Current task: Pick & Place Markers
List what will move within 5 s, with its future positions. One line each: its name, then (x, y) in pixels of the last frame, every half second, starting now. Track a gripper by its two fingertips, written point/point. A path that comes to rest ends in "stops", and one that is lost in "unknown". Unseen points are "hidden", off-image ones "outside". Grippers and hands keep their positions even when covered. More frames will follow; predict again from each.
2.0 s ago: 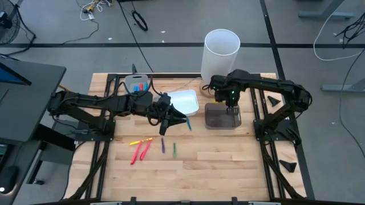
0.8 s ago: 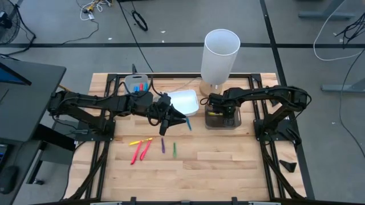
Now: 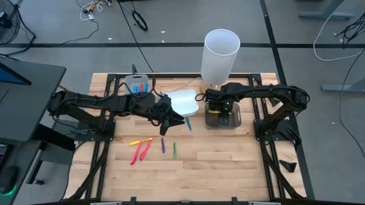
robot's left gripper: (184, 119)/(185, 123) (174, 126)/(175, 129) (156, 132)/(158, 136) (141, 132)/(143, 136) (137, 131)/(139, 135) (136, 135)/(140, 138) (132, 141)/(137, 143) (133, 144)/(137, 146) (134, 147)/(138, 149) stops
robot's right gripper: (222, 118)/(223, 113) (217, 118)/(218, 113) (216, 121)/(217, 117) (216, 122)/(217, 118) (216, 122)/(217, 118) (215, 122)/(215, 118) (214, 122)/(215, 117) stops

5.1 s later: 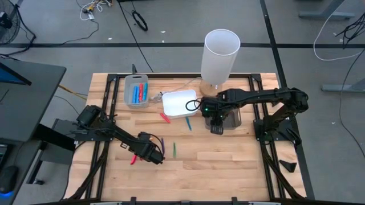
pink pen: (136, 153) (136, 154) (135, 153) hidden hidden (152, 136) (158, 131) (163, 130) hidden hidden (171, 130)
robot's left gripper: (135, 149)/(139, 151) (137, 151)/(138, 151) (137, 149)/(138, 150) (144, 143)/(144, 144) (153, 141)/(153, 142) (158, 132)/(158, 134) (166, 127)/(165, 129) (169, 127)/(169, 129) (176, 125)/(176, 127) (176, 129)/(176, 130) (177, 130)/(176, 132)
robot's right gripper: (213, 125)/(214, 121) (213, 126)/(213, 121) (213, 126)/(213, 121) (210, 134)/(212, 130) (201, 139)/(203, 137) (186, 137)/(189, 137) (181, 133)/(183, 134) (180, 132)/(183, 134) (180, 133)/(183, 134) (181, 134)/(183, 135) (183, 136)/(185, 137)

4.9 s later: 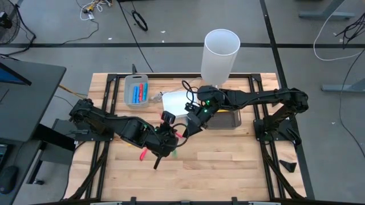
pink pen: (171, 130) (172, 130) (174, 129) (176, 129) (184, 128) (194, 123) (205, 118) (212, 113) (218, 109) (221, 109) (221, 114)
robot's left gripper: (177, 130)/(176, 132) (181, 130)/(181, 131) (183, 129)/(182, 131) (182, 134)/(181, 137) (171, 135)/(170, 138) (168, 136)/(168, 140) (169, 134)/(169, 137) (170, 133)/(170, 136) stops
robot's right gripper: (183, 136)/(185, 137) (183, 137)/(185, 138) (185, 138)/(185, 139) (186, 139)/(186, 139) (195, 137)/(195, 137) (208, 134)/(208, 134) (220, 123)/(220, 123) (225, 114)/(225, 114) (230, 107)/(230, 107) (232, 112)/(232, 112) (231, 115)/(231, 115)

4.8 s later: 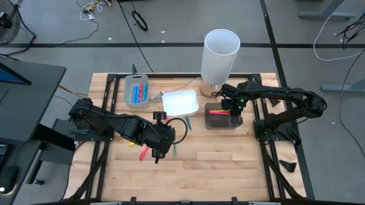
robot's left gripper: (170, 131)/(170, 135) (170, 131)/(170, 135) (170, 131)/(170, 135) (170, 130)/(170, 134) (170, 129)/(170, 132) (160, 134)/(160, 138) (154, 134)/(154, 143) (150, 136)/(151, 144) (146, 138)/(147, 145) (143, 139)/(144, 146) (142, 139)/(143, 146)
robot's right gripper: (232, 115)/(232, 115) (232, 116)/(232, 113) (231, 117)/(231, 111) (214, 114)/(215, 109) (198, 118)/(198, 112) (195, 128)/(195, 121) stops

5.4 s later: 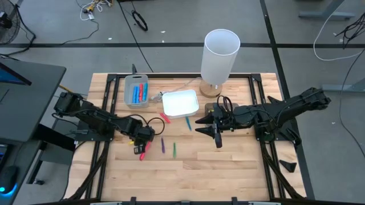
yellow pen: (141, 141) (142, 139) (144, 132) (154, 121) (163, 110) (175, 108) (181, 112) (181, 115) stops
robot's left gripper: (142, 141)/(142, 143) (143, 141)/(144, 142) (149, 134)/(149, 135) (157, 121)/(157, 122) (162, 105)/(162, 107) (180, 105)/(180, 106) (186, 113)/(185, 114) (185, 116)/(184, 117) (185, 119)/(185, 120) (184, 120)/(184, 122) (175, 123)/(175, 127)
robot's right gripper: (195, 130)/(195, 123) (195, 129)/(195, 123) (195, 132)/(195, 128) (195, 131)/(195, 131) (197, 138)/(198, 141) (196, 134)/(197, 137) (191, 127)/(192, 130) (183, 123)/(184, 126) (184, 127)/(184, 127) stops

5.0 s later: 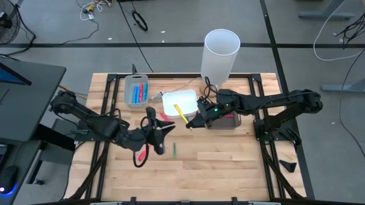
yellow pen: (183, 117) (187, 125) (203, 125) (218, 121) (221, 119) (221, 113) (221, 114) (221, 115) stops
robot's left gripper: (175, 123)/(175, 127) (171, 138)/(171, 141) stops
robot's right gripper: (186, 126)/(186, 126) (196, 136)/(196, 136) (213, 133)/(213, 133) (230, 125)/(230, 125) (231, 122)/(231, 122) (231, 113)/(231, 113) (231, 110)/(231, 110) (231, 116)/(231, 116) (229, 120)/(229, 119) (229, 121)/(229, 117) (221, 119)/(222, 113)

